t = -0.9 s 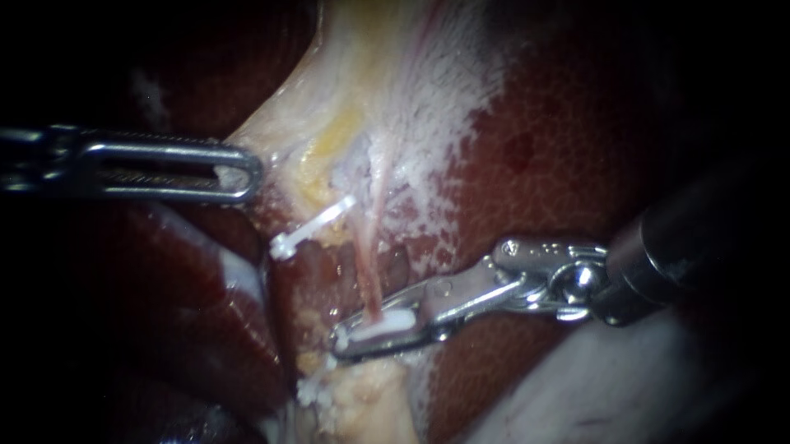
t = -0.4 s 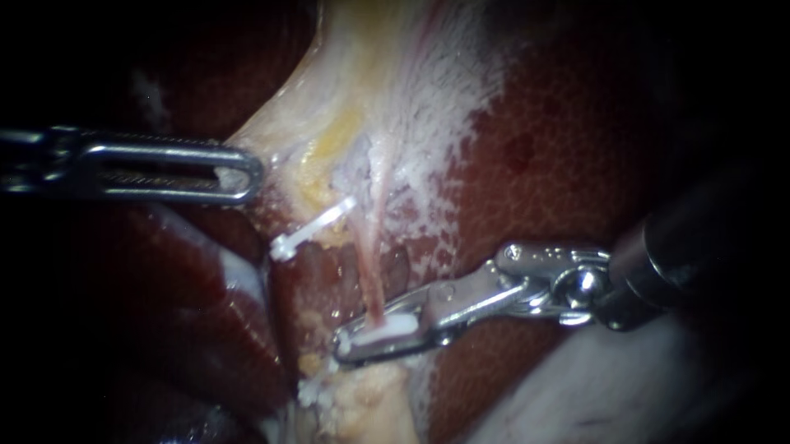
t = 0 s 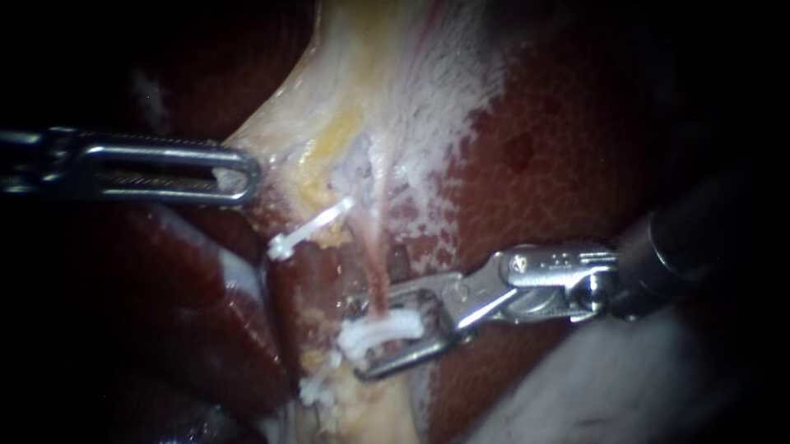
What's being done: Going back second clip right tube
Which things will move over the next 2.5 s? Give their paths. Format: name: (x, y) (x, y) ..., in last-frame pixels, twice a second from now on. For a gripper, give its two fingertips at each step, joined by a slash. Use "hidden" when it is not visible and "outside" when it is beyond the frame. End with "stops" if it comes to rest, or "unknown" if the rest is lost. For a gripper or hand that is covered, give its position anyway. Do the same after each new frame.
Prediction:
white plastic clip: (380, 327) (379, 326) (383, 324) (384, 323) (391, 321) (397, 319)
pale gallbladder tissue: (341, 122) (339, 122) (341, 125) (342, 122) (354, 121) (373, 120)
thin white plastic clip: (309, 231) (309, 229) (310, 232) (312, 229) (336, 232) (369, 231)
left gripper: (259, 171)/(258, 183) (257, 171)/(255, 183) (258, 176)/(257, 187) (261, 173)/(259, 184) (291, 175)/(290, 186) (339, 180)/(338, 190)
right gripper: (353, 303)/(362, 375) (353, 280)/(367, 360) (405, 261)/(427, 345) (458, 245)/(471, 331) (482, 240)/(492, 328) (485, 238)/(496, 326)

